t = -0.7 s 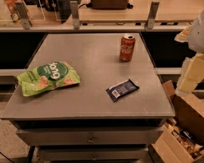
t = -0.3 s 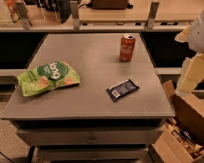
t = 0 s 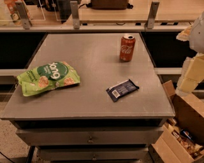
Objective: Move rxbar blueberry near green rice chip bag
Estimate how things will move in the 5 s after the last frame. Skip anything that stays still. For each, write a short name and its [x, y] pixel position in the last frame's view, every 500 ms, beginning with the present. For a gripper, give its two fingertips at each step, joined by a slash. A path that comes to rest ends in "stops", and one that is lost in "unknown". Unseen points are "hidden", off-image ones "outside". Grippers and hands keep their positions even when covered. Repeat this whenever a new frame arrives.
robot gripper with yellow fingers: [181, 95]/[178, 38] [169, 97]/[157, 44] [158, 102]/[141, 52] [147, 107]/[127, 61] [140, 110]/[117, 67] [136, 110]/[114, 68] [133, 108]/[113, 70] [129, 103]/[115, 76] [126, 100]/[119, 83] [126, 99]/[121, 87] [125, 99]/[120, 86]

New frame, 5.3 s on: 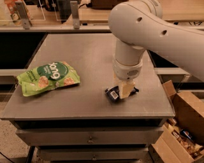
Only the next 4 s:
dark blue rxbar: [122, 91] [108, 87] [90, 90] [73, 94] [58, 96] [54, 92] [53, 93] [55, 96] [55, 96]
green rice chip bag: [48, 78] [48, 78] [48, 78] [48, 78] [48, 78] [47, 77] [46, 76] [43, 73] [43, 72]
robot gripper with yellow fingers: [123, 98]/[118, 86] [110, 94]/[105, 82] [93, 96]/[87, 84] [77, 100]/[69, 88] [61, 103]/[54, 91] [56, 99]/[50, 88] [55, 97]/[48, 86] [61, 103]/[40, 71] [63, 103]/[37, 66]

